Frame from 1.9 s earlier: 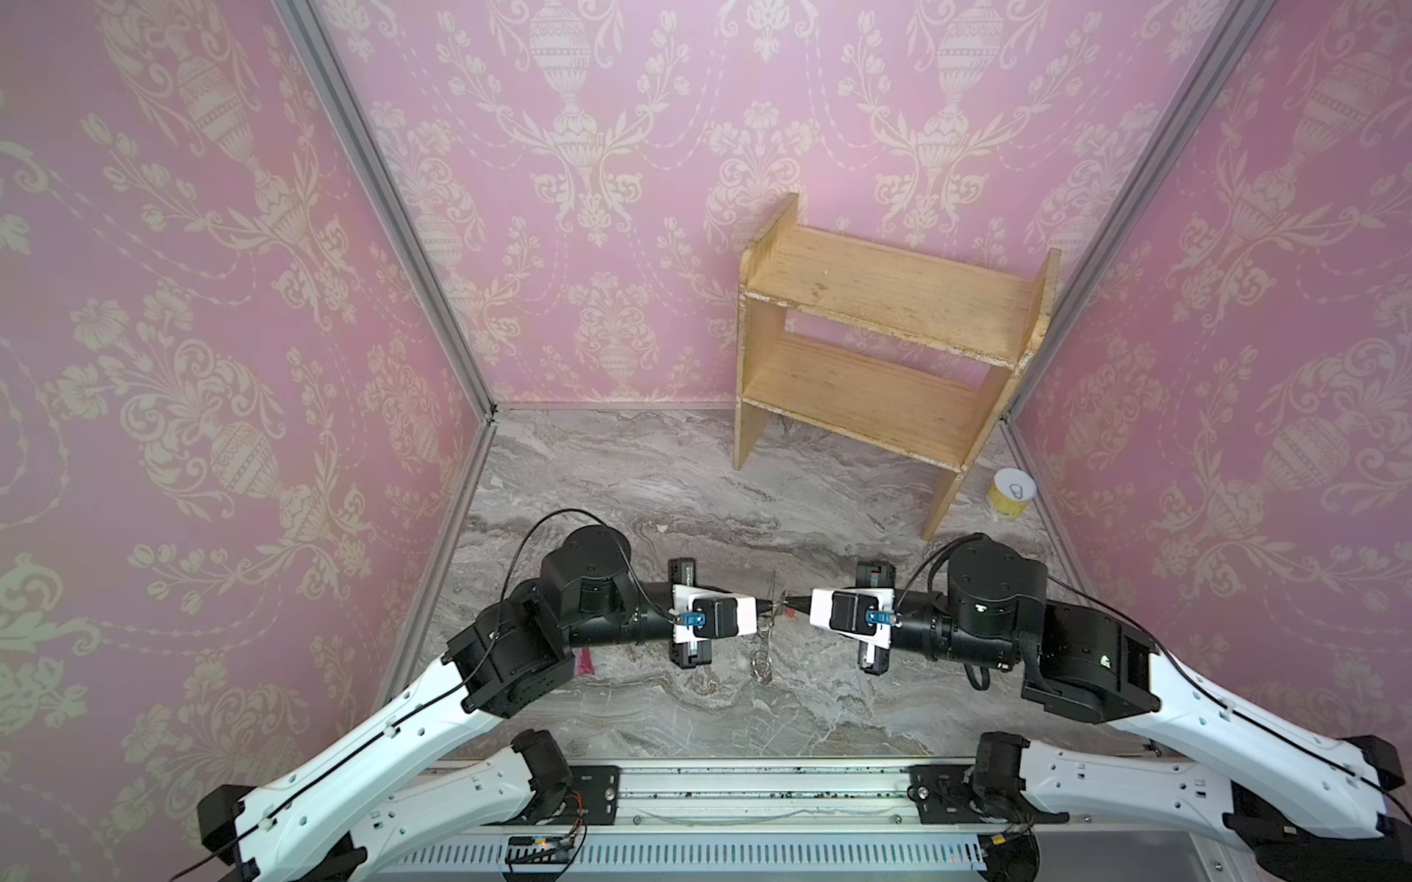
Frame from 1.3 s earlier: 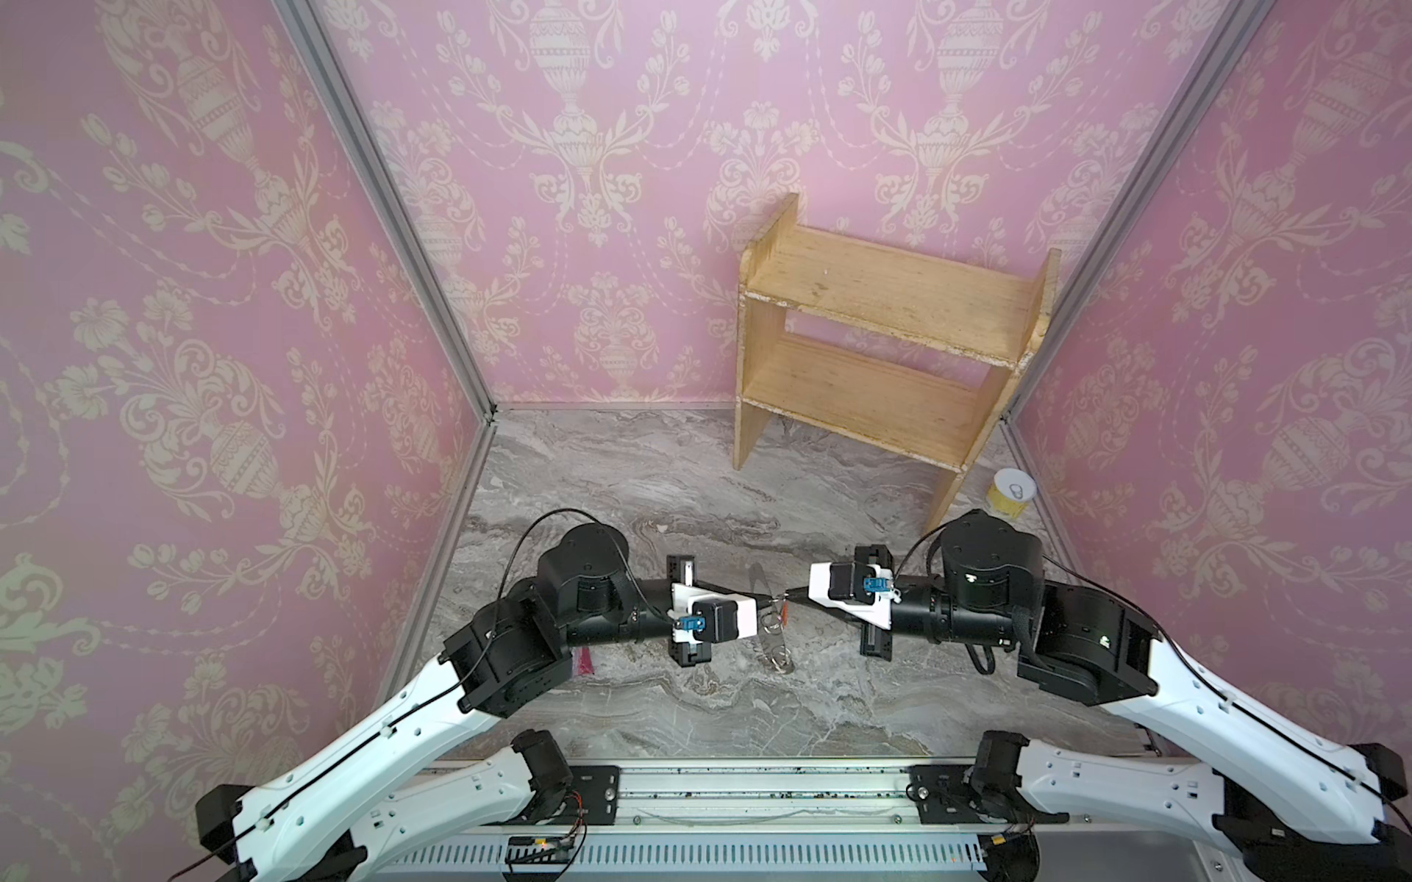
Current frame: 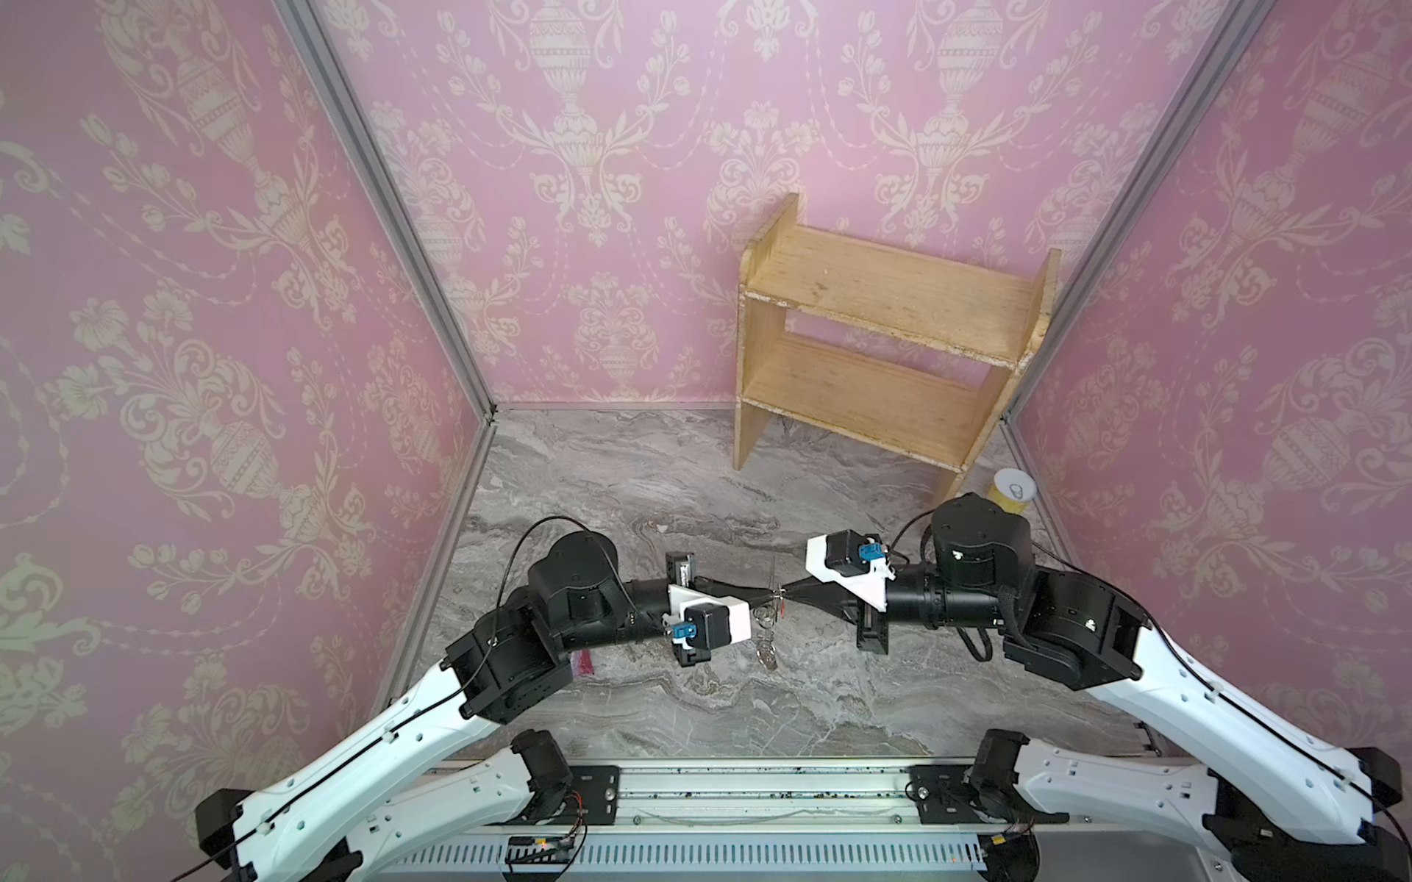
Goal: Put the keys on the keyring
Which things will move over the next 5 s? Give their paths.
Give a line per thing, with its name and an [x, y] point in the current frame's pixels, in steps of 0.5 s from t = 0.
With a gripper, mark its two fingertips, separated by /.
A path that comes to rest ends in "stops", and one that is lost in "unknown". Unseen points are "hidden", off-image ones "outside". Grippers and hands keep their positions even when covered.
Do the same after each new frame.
metal plate with keyrings: [766, 615] [785, 628] [789, 625] [788, 621] stops
key with red tag: [777, 604] [801, 622] [802, 617] [803, 611] [803, 605] [804, 599] stops
robot's left gripper: [772, 596]/[772, 597] [780, 607]/[780, 609] [784, 606]/[784, 607] [788, 586]/[788, 587] [789, 588]/[789, 589] [789, 591]/[789, 592] [793, 588]/[793, 589] stops
robot's right gripper: [784, 589]/[784, 589] [790, 580]/[794, 561] [828, 587]/[832, 566] [813, 625]/[813, 602] [819, 604]/[822, 582] [799, 594]/[800, 585] [803, 592]/[804, 588] [800, 581]/[800, 578] [803, 600]/[806, 574] [822, 592]/[826, 569] [809, 590]/[811, 574]

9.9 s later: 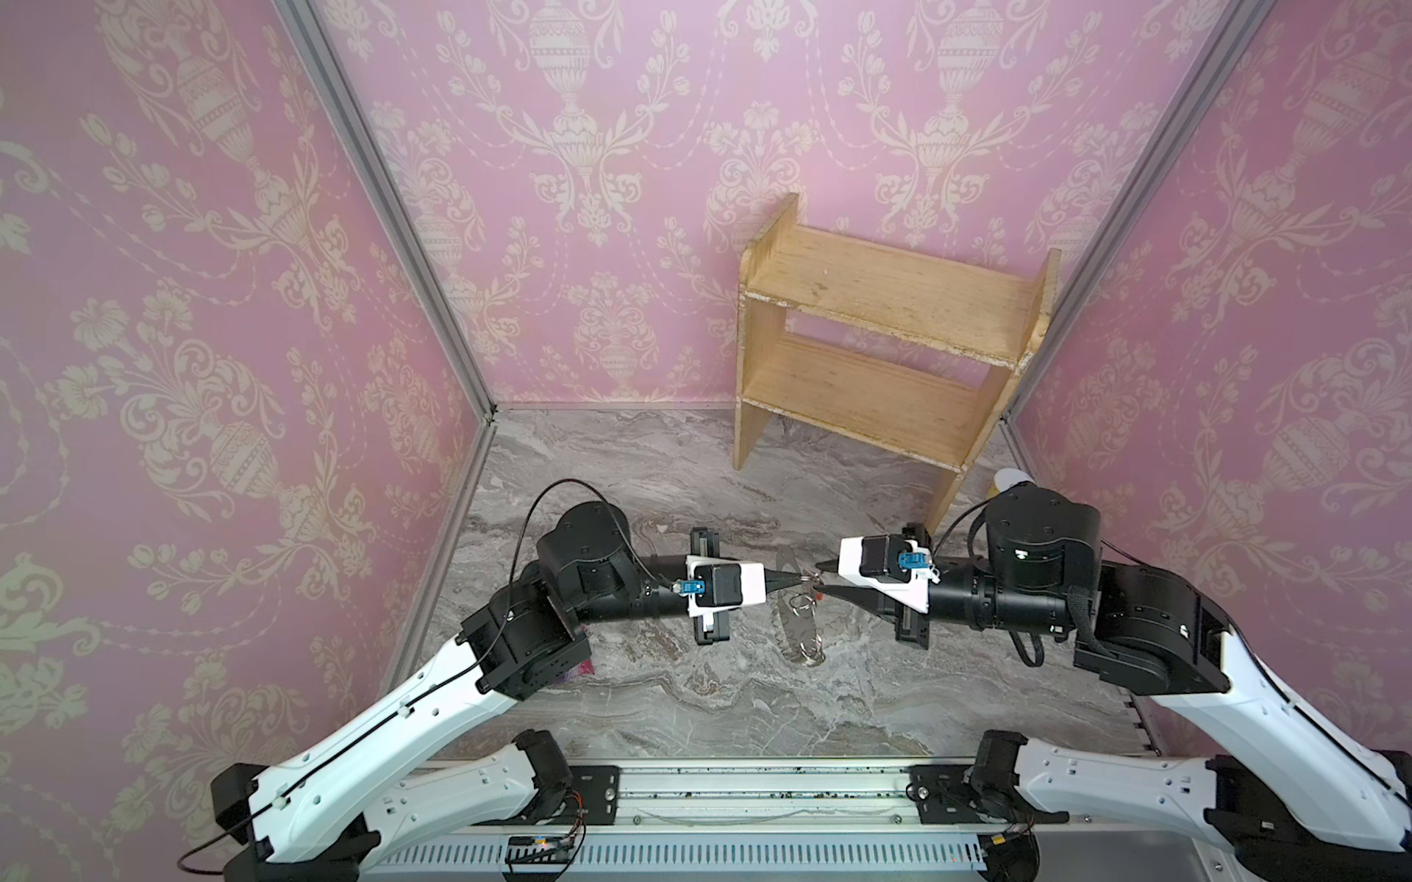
robot's left gripper: [799, 578]/[799, 579] [800, 578]/[800, 579] [800, 569]/[800, 570] [801, 564]/[801, 565] [801, 562]/[801, 564] [804, 564]/[804, 565] [805, 568]/[805, 569] [805, 572]/[805, 573] [804, 573]/[804, 575] [796, 550]/[799, 589] [800, 565]/[802, 589]

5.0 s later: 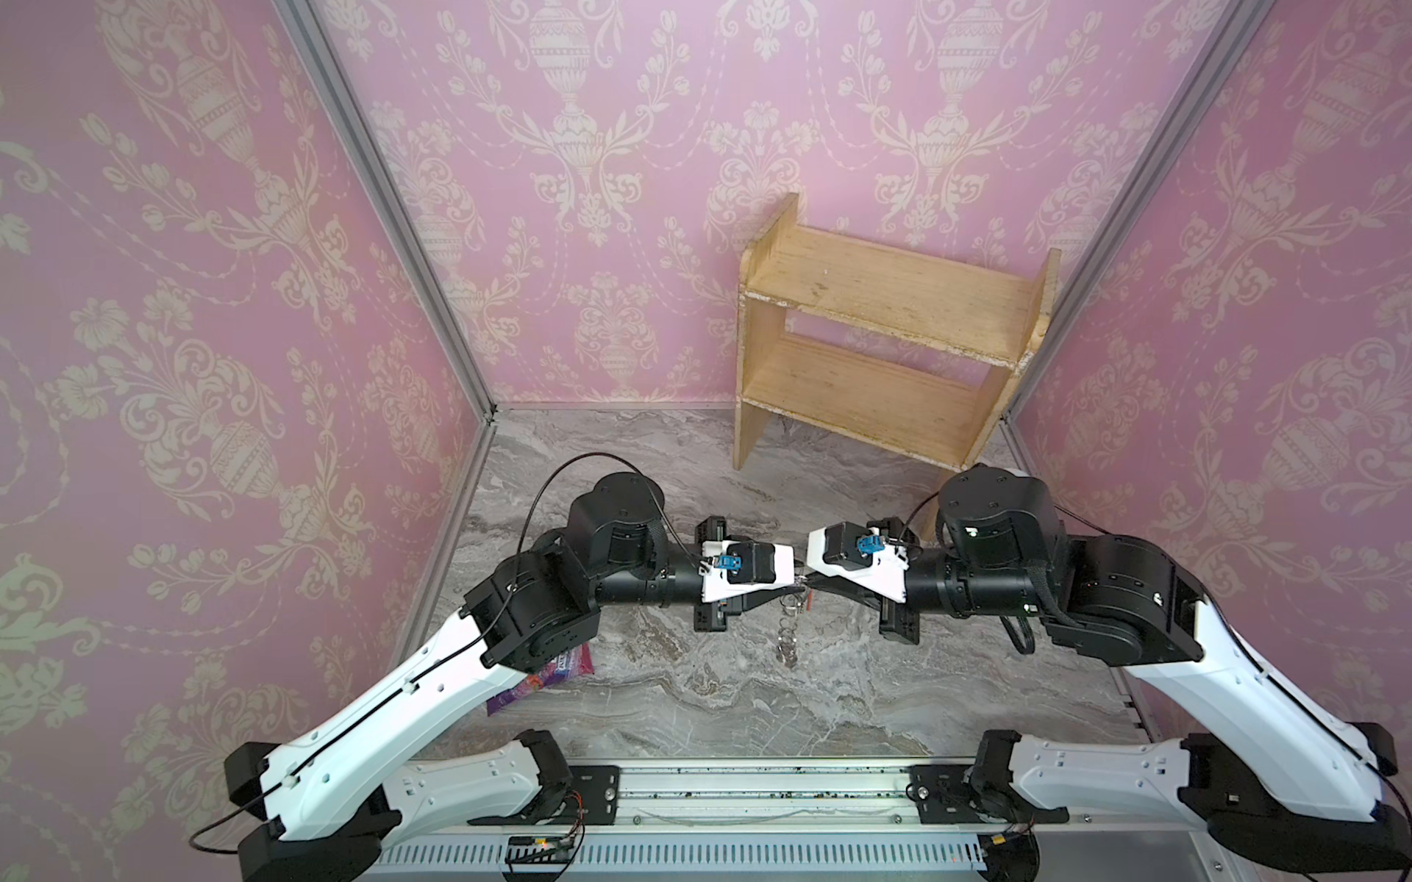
key with red tag: [805, 593] [810, 598] [810, 598] [812, 597] [812, 590] [811, 579] [820, 570] [828, 573] [828, 584] stops
robot's right gripper: [808, 581]/[809, 581] [810, 582]/[810, 582] [811, 584]/[811, 583] [818, 592]/[820, 566] [819, 592]/[822, 566] [818, 584]/[819, 569] [825, 590]/[827, 571] [845, 592]/[847, 571] [846, 586]/[849, 562] [828, 582]/[830, 557] [832, 588]/[832, 581]

